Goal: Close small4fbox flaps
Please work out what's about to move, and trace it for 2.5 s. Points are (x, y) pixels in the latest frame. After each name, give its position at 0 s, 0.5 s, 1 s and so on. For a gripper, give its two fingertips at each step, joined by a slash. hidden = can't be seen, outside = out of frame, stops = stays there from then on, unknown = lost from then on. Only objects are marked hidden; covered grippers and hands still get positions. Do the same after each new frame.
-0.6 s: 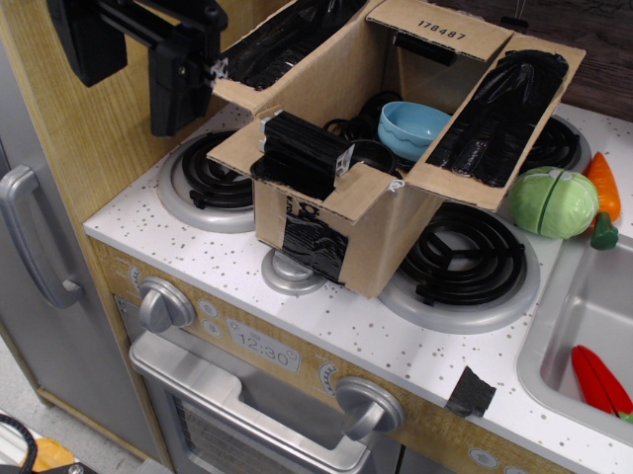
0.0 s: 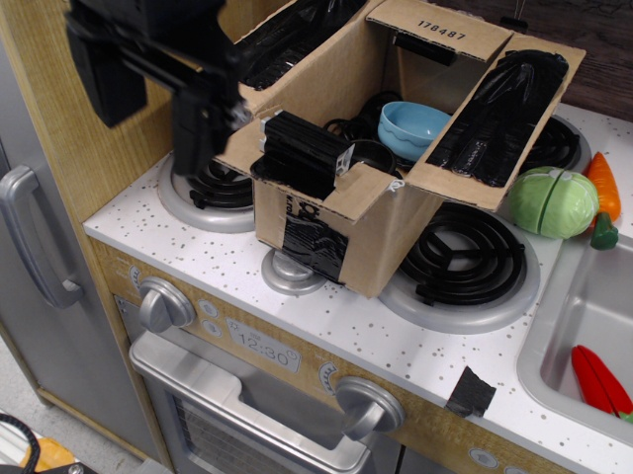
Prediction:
cardboard box flap: (303, 165) (303, 165) (304, 159) (309, 140) (328, 117) (345, 113)
black robot gripper: (111, 125)/(188, 176) (156, 183)/(232, 224) (187, 193)/(261, 230) (207, 161)/(282, 199) (237, 113)/(309, 154) (270, 101)/(338, 140)

